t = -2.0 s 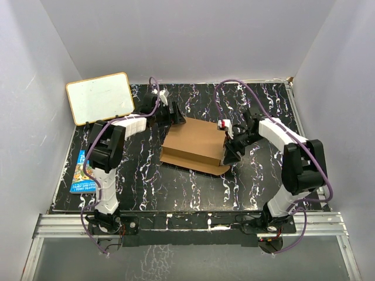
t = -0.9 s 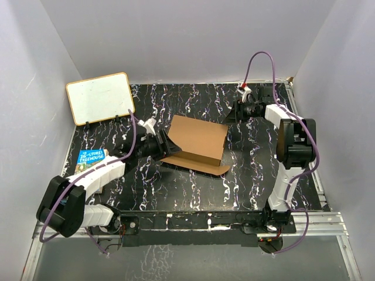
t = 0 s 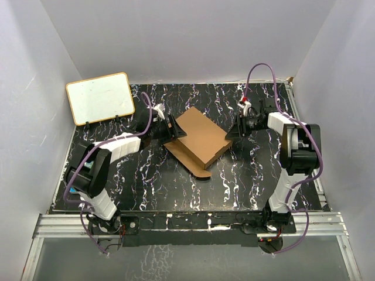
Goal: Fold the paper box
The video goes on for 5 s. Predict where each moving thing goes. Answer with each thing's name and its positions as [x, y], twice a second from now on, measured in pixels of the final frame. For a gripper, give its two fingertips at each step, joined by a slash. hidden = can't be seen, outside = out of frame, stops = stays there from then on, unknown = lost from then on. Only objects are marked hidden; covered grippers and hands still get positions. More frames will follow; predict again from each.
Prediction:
robot's left gripper: [176, 139]/[186, 134] [174, 135]/[185, 135] [181, 160]/[186, 177] [194, 173]/[196, 183] [196, 170]/[198, 180] [195, 171]/[197, 179] [197, 171]/[198, 177] [198, 172]/[199, 174] [199, 170]/[199, 170] stops
robot's right gripper: [225, 137]/[229, 136] [231, 138]/[237, 134] [225, 159]/[225, 139] [223, 167]/[222, 148] [224, 157]/[226, 141] [224, 153]/[227, 138] [223, 147]/[229, 135] [223, 143]/[231, 138] [224, 140]/[233, 137] stops

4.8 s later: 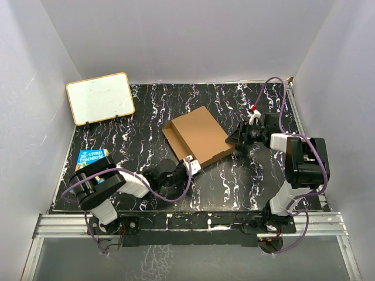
robot's left gripper: [198, 170]/[198, 171] [197, 169]/[197, 170] [196, 168]/[196, 168] [195, 167]/[195, 167] [197, 167]/[197, 167] [199, 164]/[199, 165] [196, 159]/[200, 163] [183, 152]/[194, 156] [172, 151]/[182, 143] [180, 165]/[189, 154] [187, 168]/[198, 156]

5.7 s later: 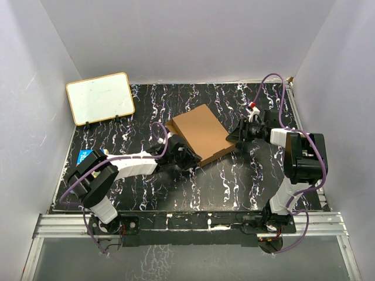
brown cardboard box: [202, 135] [202, 135] [202, 135] [201, 135] [201, 135] [203, 134] [203, 134] [202, 135] [191, 139] [196, 138] [196, 138]
robot's left gripper: [197, 162]/[200, 158] [190, 166]/[201, 157] [160, 140]/[171, 128] [164, 130]/[174, 119] [166, 128]/[174, 119] [171, 119]/[171, 119] [168, 125]/[173, 121] [163, 135]/[163, 135] [170, 137]/[171, 137] [162, 144]/[163, 144] [168, 162]/[168, 162]
robot's right gripper: [226, 138]/[233, 138] [226, 138]/[233, 138] [226, 138]/[232, 138] [226, 138]/[232, 138] [225, 138]/[231, 138] [224, 139]/[230, 138] [224, 139]/[230, 138] [223, 140]/[229, 138] [207, 149]/[212, 144] [218, 144]/[225, 136] [225, 150]/[225, 150]

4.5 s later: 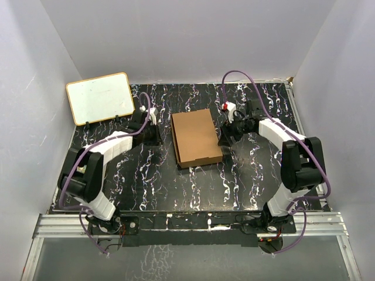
brown cardboard box: [196, 138] [196, 138] [197, 139] [197, 139] [199, 138] [198, 139] [198, 139] [197, 139] [193, 145] [186, 155] [186, 155]
robot's left gripper: [162, 144]/[163, 143] [168, 162]/[168, 162] [177, 165]/[177, 165] [171, 166]/[171, 166] [180, 169]/[180, 169] [167, 149]/[168, 149] [176, 130]/[177, 130] [169, 127]/[170, 127] [182, 114]/[182, 114] [172, 109]/[174, 108] [153, 136]/[153, 136]
robot's right gripper: [218, 144]/[225, 136] [225, 150]/[225, 149] [221, 158]/[221, 157] [225, 151]/[226, 150] [222, 155]/[223, 155] [228, 144]/[229, 143] [217, 129]/[218, 129] [218, 121]/[220, 120] [208, 122]/[210, 121] [218, 121]/[219, 120] [208, 124]/[209, 123]

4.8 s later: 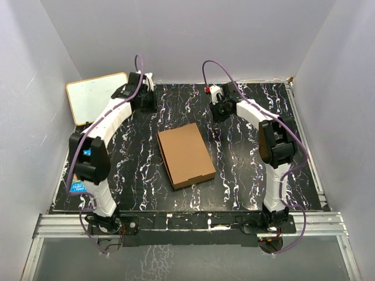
brown cardboard box: [186, 155] [186, 155] [186, 155] [186, 154] [186, 154] [186, 154] [189, 153] [192, 151] stops
robot's left gripper: [158, 112]/[159, 112] [153, 143]/[154, 143] [160, 134]/[161, 133] [148, 139]/[159, 139] [158, 149]/[170, 145] [157, 152]/[169, 147] [162, 154]/[170, 146] [167, 155]/[174, 147] [173, 157]/[179, 150] [174, 154]/[178, 150] [171, 154]/[180, 147]
robot's right gripper: [214, 122]/[215, 121] [204, 127]/[205, 126] [203, 130]/[205, 128] [209, 137]/[219, 130] [204, 147]/[210, 147] [204, 148]/[208, 149] [208, 147]/[210, 149] [211, 147]/[212, 149] stops

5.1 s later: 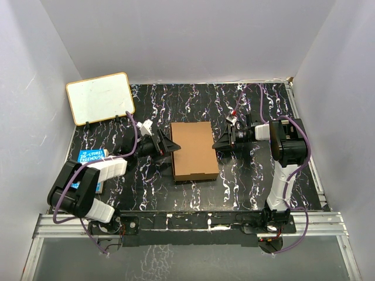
brown cardboard box: [194, 150] [196, 149] [196, 149] [197, 148] [169, 119] [149, 95] [166, 97] [165, 109] [170, 114] [170, 114] [168, 110]
robot's left gripper: [171, 154]/[180, 147] [172, 156]/[181, 149] [177, 157]/[184, 149] [180, 155]/[184, 150] [158, 129]/[165, 125] [134, 93]/[146, 93] [159, 96]/[168, 104] [172, 110]/[186, 123] [155, 116]/[171, 118] [138, 116]/[151, 111] [144, 124]/[153, 120]
robot's right gripper: [213, 147]/[214, 149] [215, 147]/[216, 149] [215, 147]/[216, 149] [215, 146]/[217, 150] [229, 135]/[233, 136] [229, 135]/[233, 136] [229, 135]/[233, 136] [230, 135]/[234, 137] [225, 138]/[226, 138] [189, 135]/[190, 135] [180, 129]/[181, 129]

